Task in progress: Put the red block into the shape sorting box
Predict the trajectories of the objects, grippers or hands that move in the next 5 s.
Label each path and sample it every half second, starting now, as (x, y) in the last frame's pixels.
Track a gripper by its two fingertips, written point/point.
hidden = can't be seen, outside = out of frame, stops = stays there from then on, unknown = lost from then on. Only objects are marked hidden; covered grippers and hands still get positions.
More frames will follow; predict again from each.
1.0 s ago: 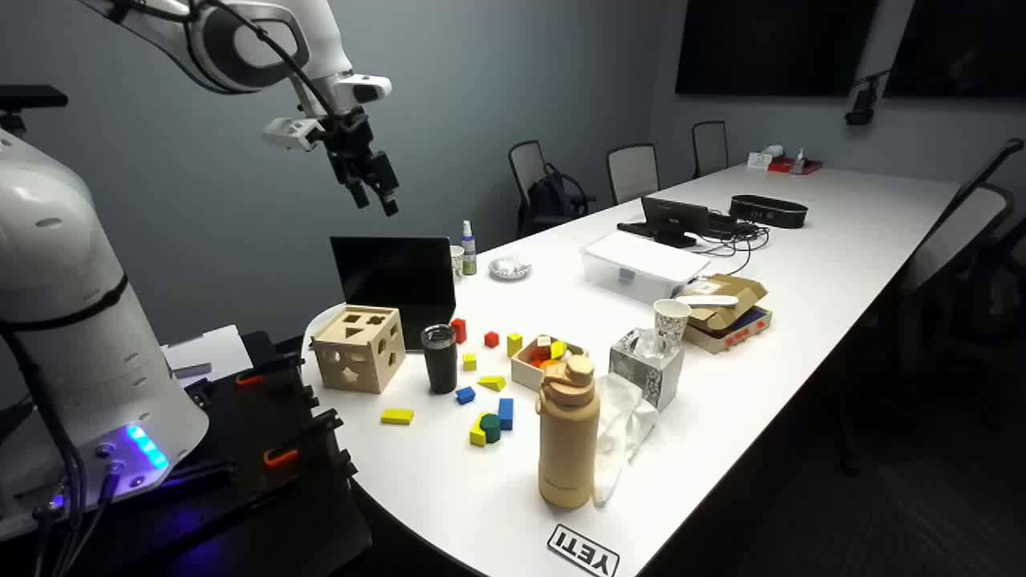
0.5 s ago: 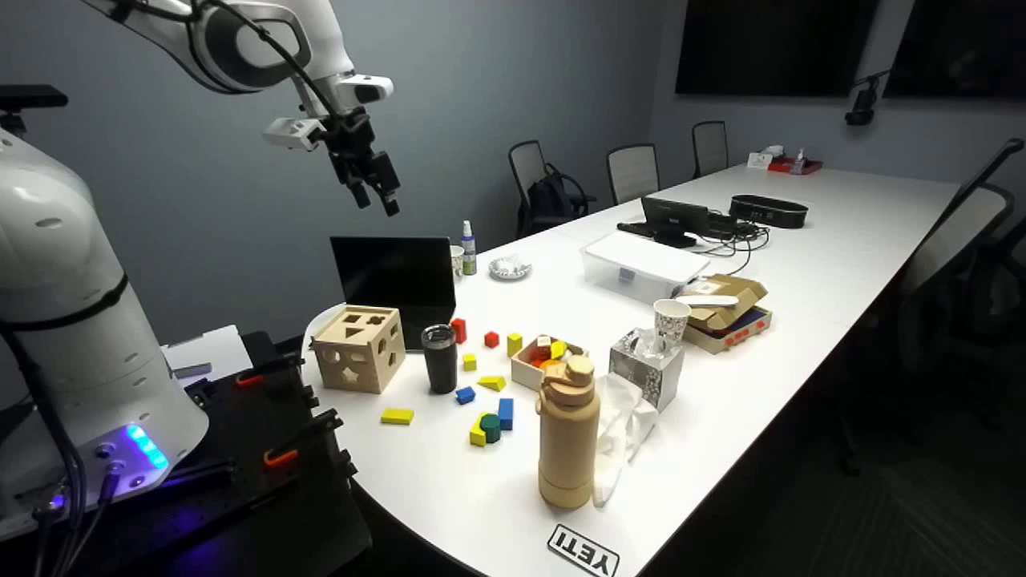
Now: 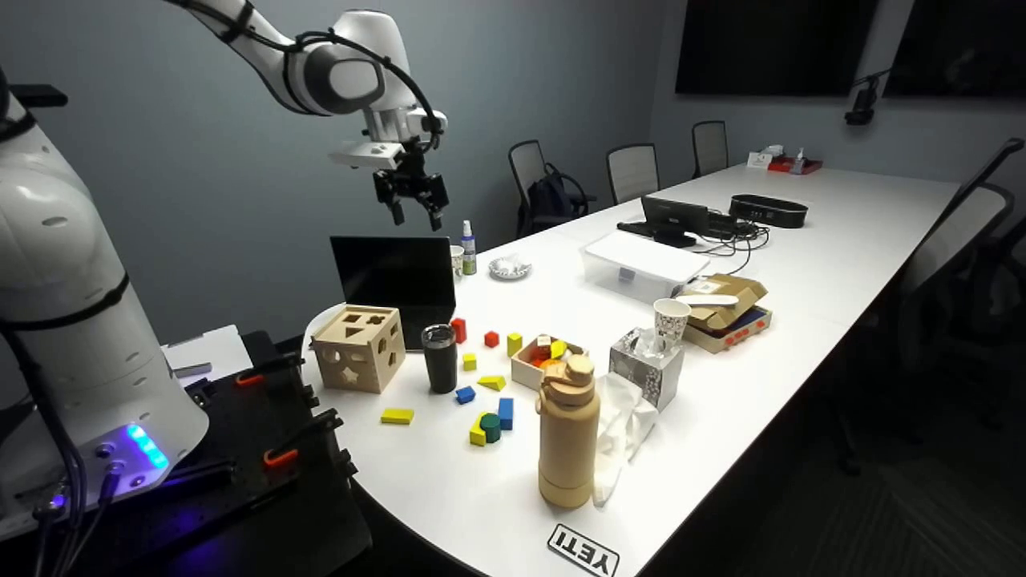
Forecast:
red rectangular block: (459, 330) (459, 330) (459, 330) (459, 330) (459, 330) (459, 330) (457, 330) (456, 320) (449, 280) (417, 261) (378, 274)
gripper: (437, 228)/(403, 224) (467, 261)/(434, 256) (472, 299)/(442, 292) (473, 318)/(445, 310) (469, 328)/(441, 319) (470, 330)/(443, 321) (464, 329)/(451, 324) (465, 320)/(454, 317) (457, 279)/(446, 277) (425, 259)/(414, 257) (385, 275)/(375, 271)

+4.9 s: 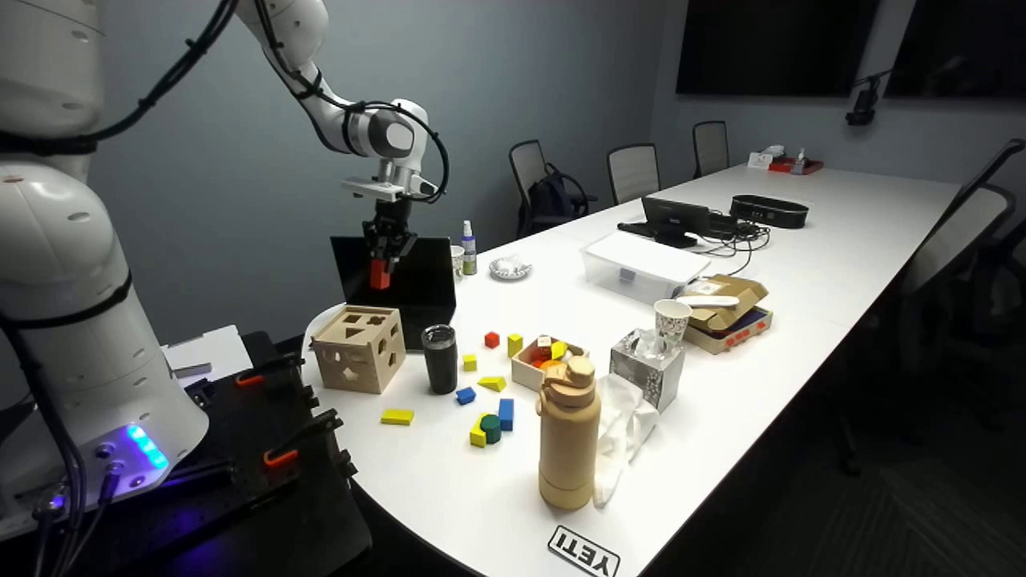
red rectangular block: (380, 272) (363, 286) (354, 292) (343, 297) (344, 300) (345, 303) (346, 306) (348, 308) (351, 309) (352, 334) (354, 359)
gripper: (389, 272)/(378, 269) (374, 285)/(363, 282) (363, 291)/(351, 288) (352, 295)/(341, 292) (359, 298)/(348, 295) (358, 300)/(347, 297) (354, 304)/(342, 302) (355, 304)/(343, 303) (359, 304)/(346, 303) (365, 301)/(344, 299) (375, 296)/(341, 293)

